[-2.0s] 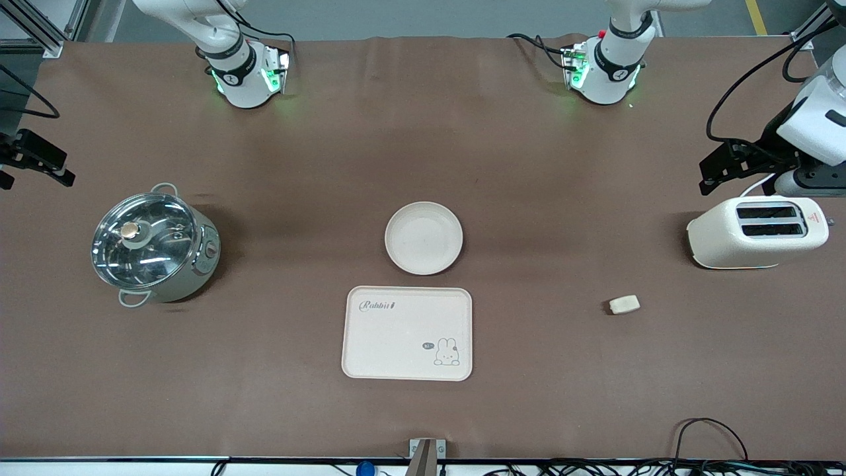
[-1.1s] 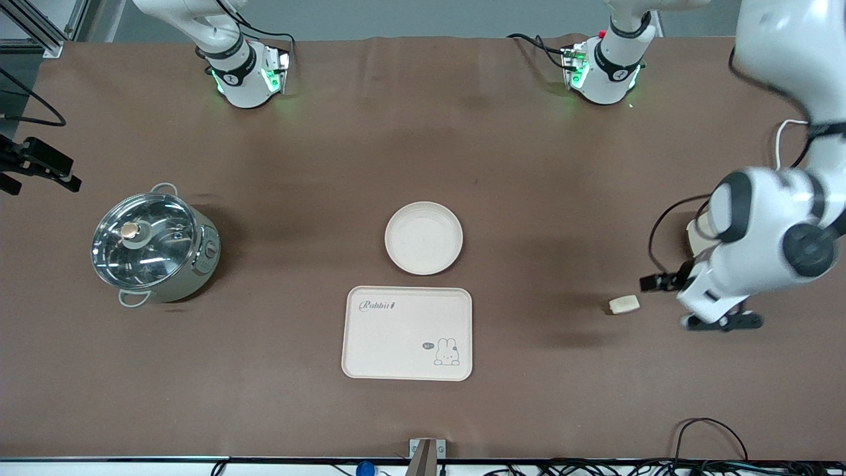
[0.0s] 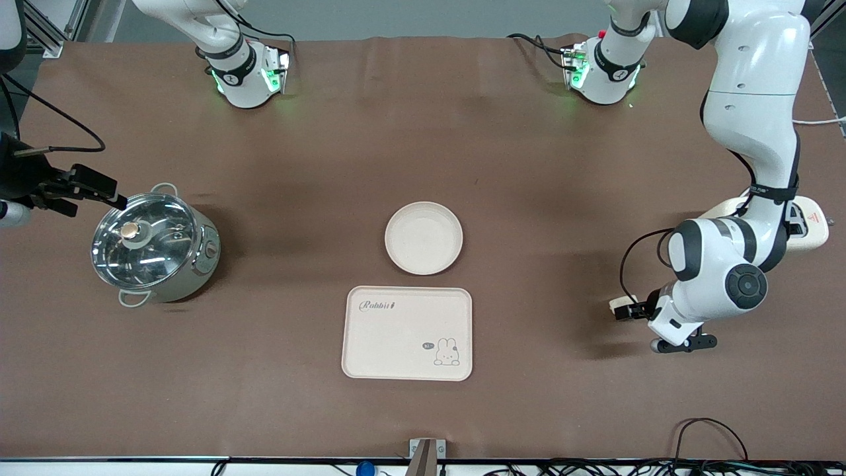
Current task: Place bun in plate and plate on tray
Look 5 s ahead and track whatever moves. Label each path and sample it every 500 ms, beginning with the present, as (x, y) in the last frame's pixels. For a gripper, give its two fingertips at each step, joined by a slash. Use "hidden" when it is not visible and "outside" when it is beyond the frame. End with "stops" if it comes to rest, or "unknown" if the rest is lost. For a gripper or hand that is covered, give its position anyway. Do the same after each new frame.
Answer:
small white bun: (624, 304) (624, 304) (623, 304) (566, 274) hidden hidden hidden hidden (430, 241) stops
robot's left gripper: (618, 316)/(651, 312) (619, 315)/(633, 313) (622, 315)/(624, 314) (596, 292)/(599, 292) (463, 251)/(465, 250) (426, 254)/(434, 250) (415, 254)/(444, 239) (504, 274)/(544, 264) (630, 257)/(679, 256) (700, 200)/(758, 201) (698, 175)/(753, 179)
robot's right gripper: (78, 212)/(124, 205) (88, 220)/(133, 213) (104, 227)/(149, 223) (129, 233)/(173, 228) (154, 242)/(197, 236) (177, 256)/(218, 250) (200, 255)/(238, 249) (265, 256)/(300, 249) (308, 252)/(341, 244) (355, 243)/(386, 235) (376, 245)/(400, 238)

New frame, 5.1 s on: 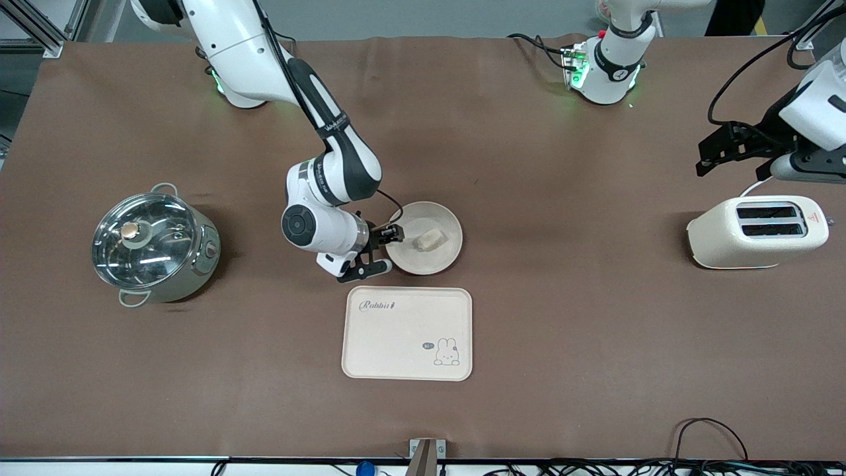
small white bun: (430, 241) (430, 241) (429, 241) (425, 242) (410, 255) (404, 277) (404, 315) (414, 337) (417, 345) stops
round cream plate: (423, 238) (423, 238) (423, 238) (419, 239) (406, 250) (405, 271) (402, 308) (411, 332) (415, 339) stops
robot's left gripper: (699, 173)/(754, 177) (702, 177)/(758, 182) (709, 184)/(764, 187) (708, 187)/(762, 190) (710, 187)/(764, 190) (711, 187)/(765, 190) (709, 187)/(764, 190) (706, 186)/(761, 190) stops
robot's right gripper: (378, 245)/(400, 238) (381, 248)/(397, 243) (387, 248)/(391, 247) (384, 246)/(385, 245) (367, 256)/(369, 256) (366, 271)/(368, 271) (363, 307)/(364, 307) (375, 328)/(376, 328) (378, 330)/(380, 331) (360, 324)/(384, 325) (279, 303)/(316, 303)

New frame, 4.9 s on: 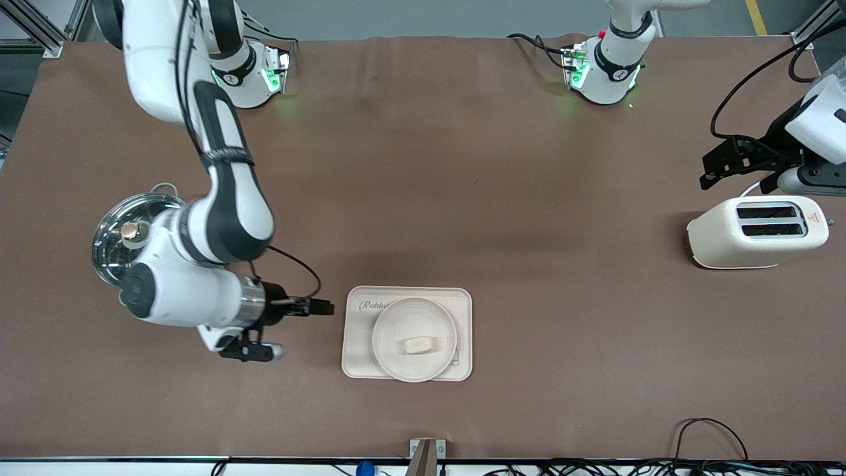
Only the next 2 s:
robot's right gripper: (295, 309)/(330, 309) (179, 254)/(227, 251) (91, 184)/(143, 181) (66, 164)/(119, 162) (27, 166)/(83, 165)

